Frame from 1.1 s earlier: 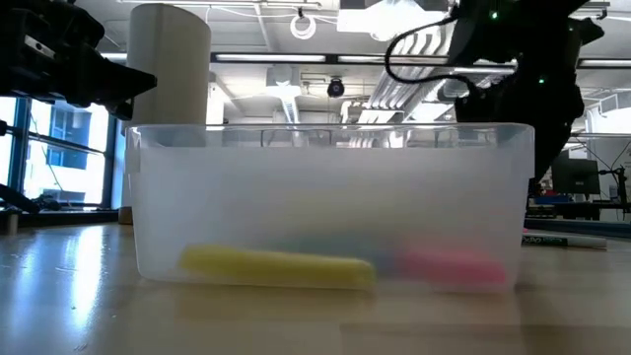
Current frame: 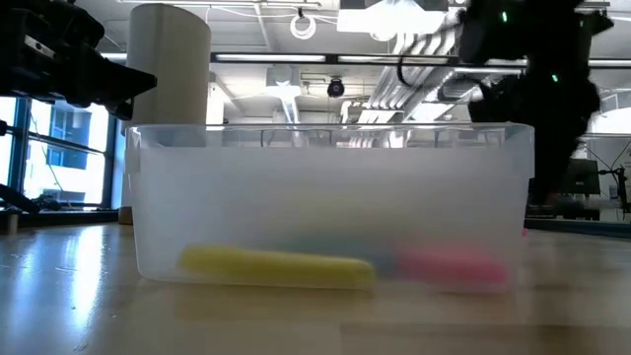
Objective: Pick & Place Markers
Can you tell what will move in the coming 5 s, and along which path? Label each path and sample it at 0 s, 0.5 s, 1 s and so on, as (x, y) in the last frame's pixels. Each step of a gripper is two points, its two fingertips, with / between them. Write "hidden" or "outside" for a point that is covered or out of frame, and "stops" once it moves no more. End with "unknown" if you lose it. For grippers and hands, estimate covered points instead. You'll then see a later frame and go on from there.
pink marker: (501, 233) (501, 233) (501, 233) (501, 233) (501, 233) (501, 233) (501, 233) hidden hidden (415, 49) (395, 94)
robot's right gripper: (544, 214)/(543, 214) (429, 91)/(429, 92) (319, 162)/(319, 162) (319, 205)/(320, 206) (337, 124)/(337, 124) (466, 157)/(466, 157) (502, 217)/(504, 215) (508, 243)/(509, 242) (484, 209)/(485, 209) (432, 95)/(433, 96) (411, 48)/(411, 50)

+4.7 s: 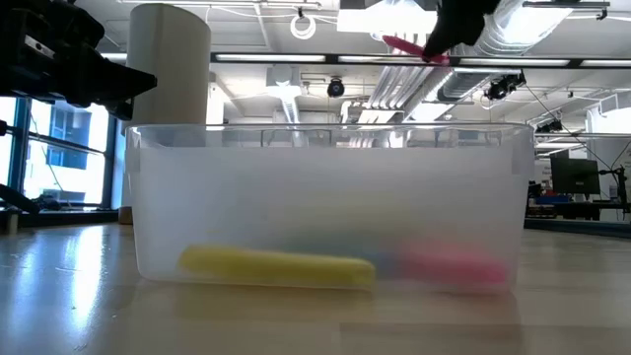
pink marker: (415, 49) (382, 123) (377, 201) (399, 250) stops
robot's right gripper: (426, 61)/(426, 63) (418, 87)/(416, 89) (398, 182)/(392, 185) (375, 23)/(374, 24) (471, 56)/(470, 56) (508, 97)/(508, 97) (522, 113)/(522, 113) (522, 124)/(521, 124) (511, 140)/(511, 140) stops

